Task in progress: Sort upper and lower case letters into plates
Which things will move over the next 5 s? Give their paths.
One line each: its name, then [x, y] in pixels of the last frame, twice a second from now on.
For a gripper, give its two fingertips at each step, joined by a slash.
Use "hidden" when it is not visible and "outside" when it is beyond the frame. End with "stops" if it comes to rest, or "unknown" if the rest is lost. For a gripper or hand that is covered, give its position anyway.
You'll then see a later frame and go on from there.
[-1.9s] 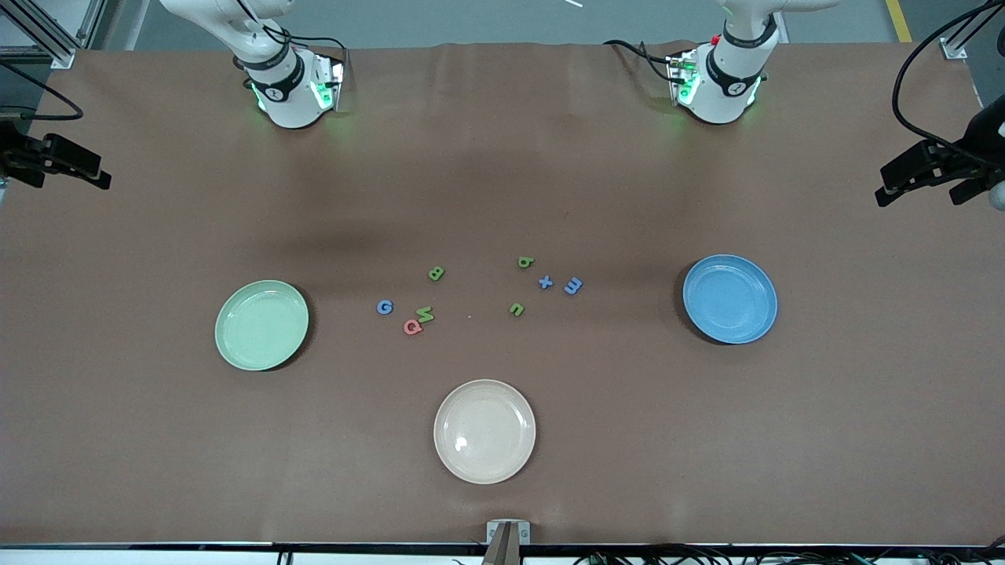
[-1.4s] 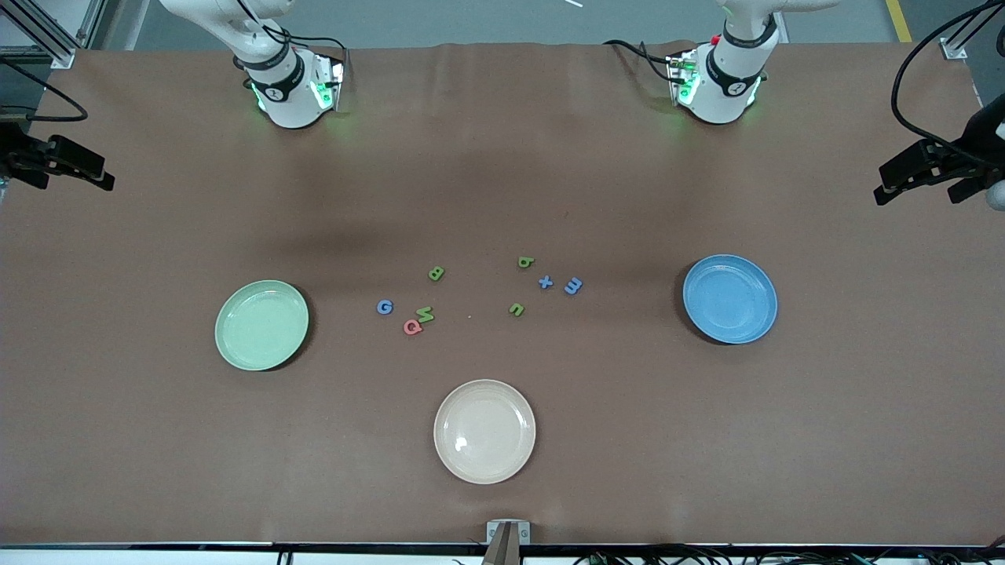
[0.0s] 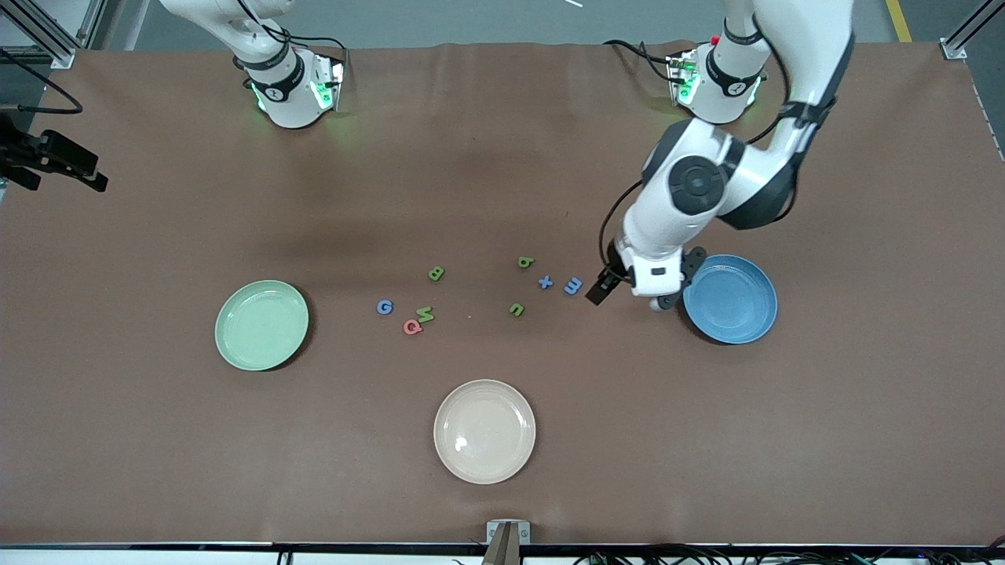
robot's left gripper: [594, 296]/[620, 262] [569, 297]/[591, 264] [566, 297]/[587, 266] [566, 298]/[584, 271] [567, 296]/[580, 276] [567, 294]/[578, 279] [567, 295]/[576, 282] [609, 301]/[622, 288] [694, 299]/[711, 291] [720, 291]/[737, 286] [713, 284]/[729, 279]
robot's right gripper: [43, 186]/[104, 186] [44, 214]/[104, 216] [114, 273]/[164, 283] [236, 300]/[273, 322] [321, 311]/[352, 336] [347, 309]/[375, 335] [359, 303]/[384, 327] [372, 298]/[394, 319] [378, 302]/[393, 316] [365, 309]/[375, 318] [259, 306]/[271, 313]

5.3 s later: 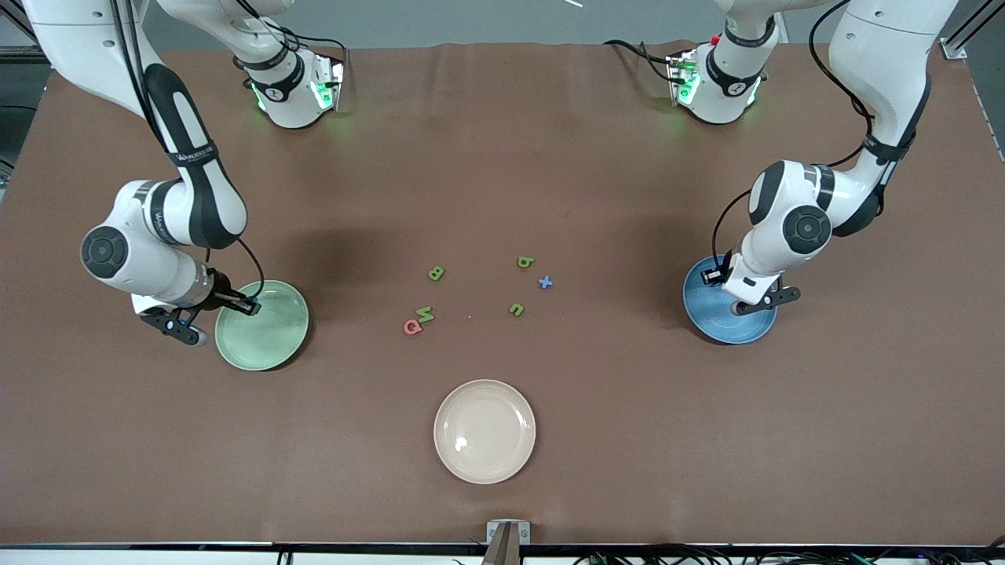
robot's left gripper: [711, 283]/[727, 278] [707, 287]/[738, 278] [669, 284]/[711, 270] [580, 281]/[620, 267] [529, 284]/[565, 271] [532, 284]/[562, 274] [532, 279]/[555, 271] [535, 279]/[554, 273] [537, 282]/[555, 276] stops
robot's right gripper: [245, 303]/[258, 309] [259, 303]/[271, 308] [263, 302]/[279, 308] [264, 301]/[297, 319] [342, 301]/[370, 328] [381, 314]/[402, 344] [393, 317]/[411, 347] [403, 316]/[419, 341] [411, 322]/[419, 334] [373, 320]/[382, 332] [283, 321]/[295, 330]

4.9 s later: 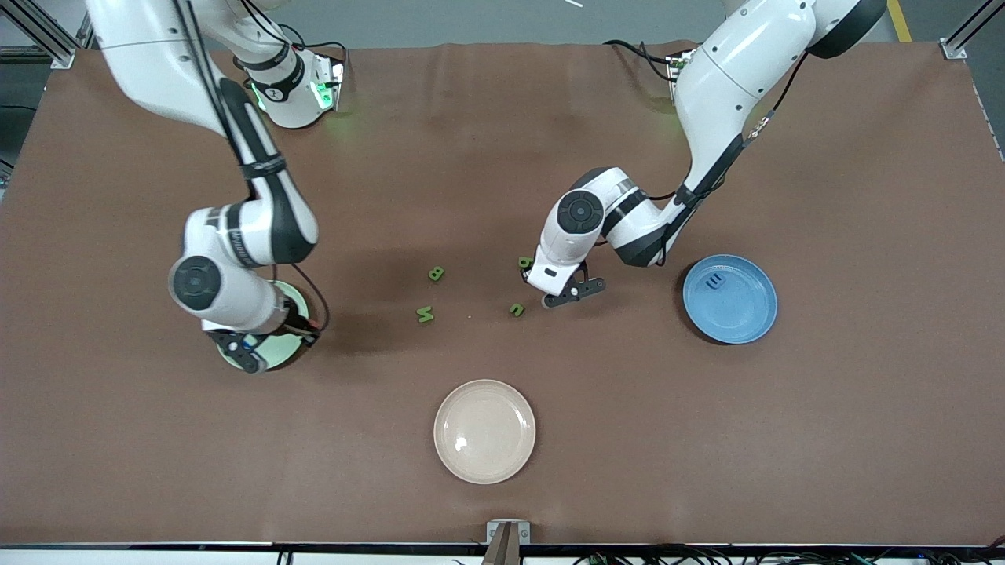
robot's left gripper: [541, 282]/[552, 278] [555, 293]/[566, 289] [634, 302]/[646, 298] [710, 296]/[721, 293] [720, 304]/[732, 301] [720, 302]/[732, 300] [718, 304]/[736, 301] [671, 307]/[713, 296] [556, 296]/[596, 283] [517, 310]/[554, 294] [506, 316]/[541, 298]
robot's right gripper: [307, 323]/[318, 333] [251, 317]/[263, 325] [245, 315]/[257, 321] [249, 315]/[261, 321] [246, 315]/[264, 325] [253, 307]/[284, 329] [365, 299]/[389, 331] [399, 305]/[418, 338] [413, 302]/[429, 333] [419, 308]/[432, 330] [424, 314]/[431, 326]

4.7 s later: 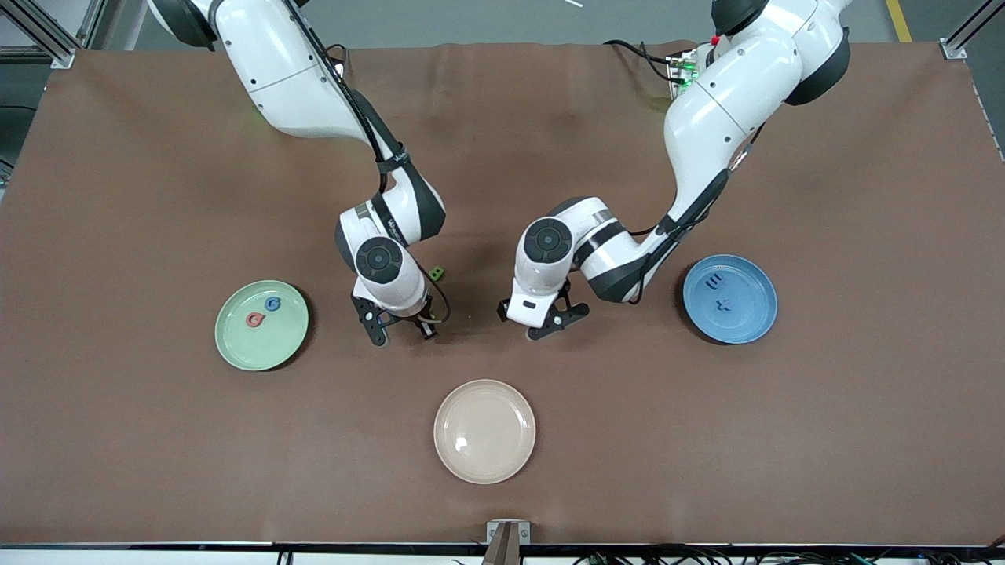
green letter N: [424, 314] [424, 314] [374, 326] [331, 323] [289, 319] stops
robot's left gripper: [514, 317]/[549, 300] [501, 312]/[535, 294] [506, 309]/[530, 297] [508, 313]/[532, 300] [510, 312]/[530, 301] [514, 310]/[526, 304] [517, 315]/[527, 309] [571, 313]/[582, 308] [685, 296]/[697, 293] [740, 296]/[752, 295] [735, 293]/[748, 293]
robot's right gripper: [421, 310]/[431, 329] [424, 314]/[430, 326] [370, 322]/[378, 334] [291, 320]/[301, 331] [284, 319]/[294, 328] [282, 315]/[291, 323] [271, 308]/[293, 327] [303, 289]/[332, 318] [391, 261]/[417, 292] [423, 262]/[451, 287] [422, 264]/[452, 284]

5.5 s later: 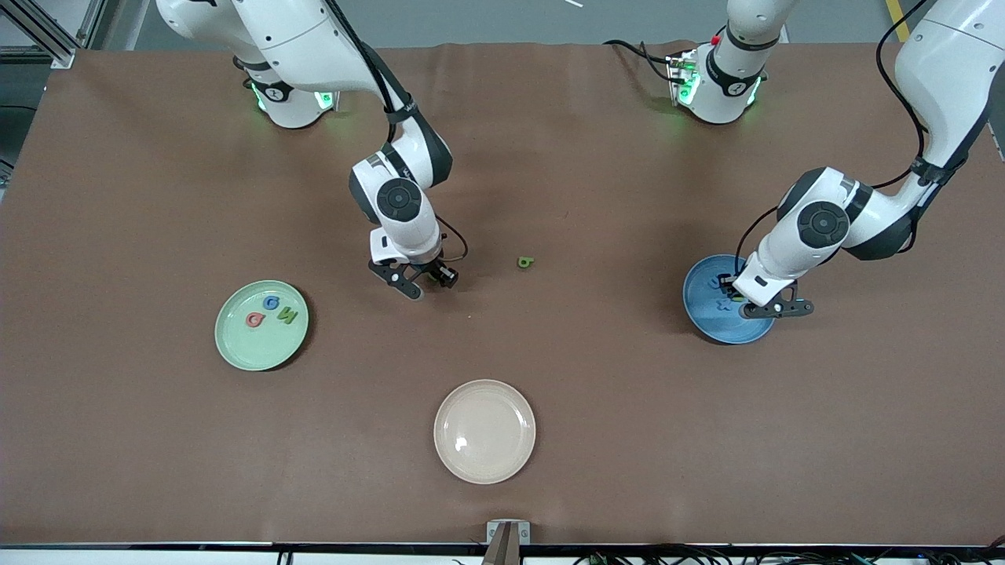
robot's left gripper: [732, 294]/[747, 293] [689, 288]/[732, 285] [589, 265]/[631, 257] [527, 261]/[566, 256] [510, 260]/[548, 256] [512, 259]/[542, 257] [515, 260]/[540, 258] [517, 263]/[538, 261] [518, 264]/[534, 263] [532, 278]/[548, 276] [603, 305]/[620, 301]
robot's right gripper: [427, 269]/[446, 282] [432, 273]/[440, 279] [366, 296]/[376, 302] [265, 318]/[275, 323] [262, 328]/[272, 333] [263, 336]/[273, 340] [253, 333]/[281, 345] [195, 316]/[237, 325] [128, 295]/[180, 300] [84, 293]/[134, 300] [67, 294]/[126, 299]

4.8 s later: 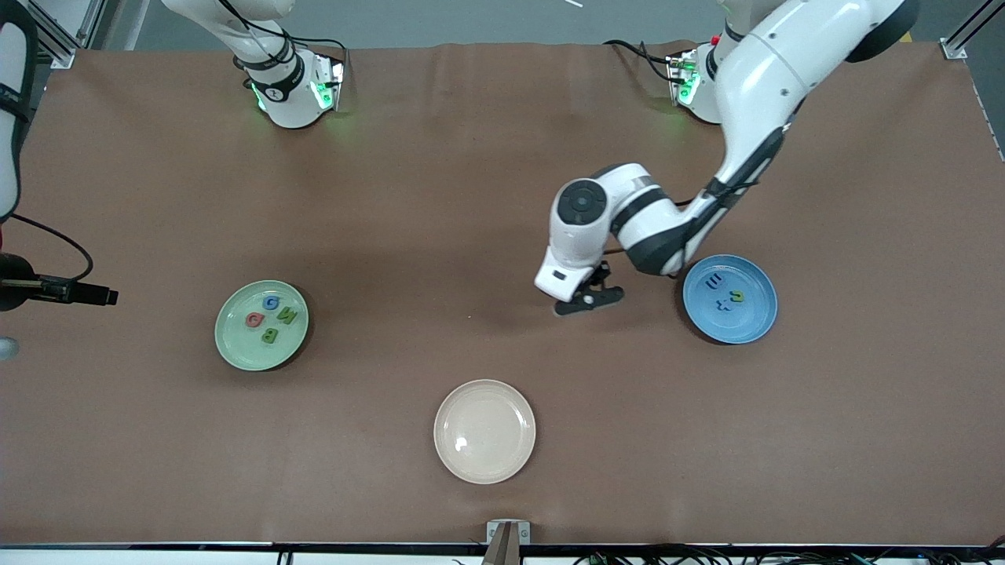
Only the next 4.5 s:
robot's left gripper: [564, 296]/[580, 292] [671, 307]/[688, 304] [739, 311]/[756, 309] [747, 317]/[764, 315] [741, 316]/[757, 314] [738, 318]/[763, 315] [740, 315]/[785, 310] [736, 316]/[780, 310] [732, 313]/[778, 307] [788, 307]/[838, 297]
robot's right gripper: [62, 290]/[115, 298] [82, 294]/[141, 299] [58, 271]/[117, 278] [47, 235]/[106, 242] [48, 214]/[107, 220] [41, 202]/[101, 208] [46, 196]/[106, 201] stops

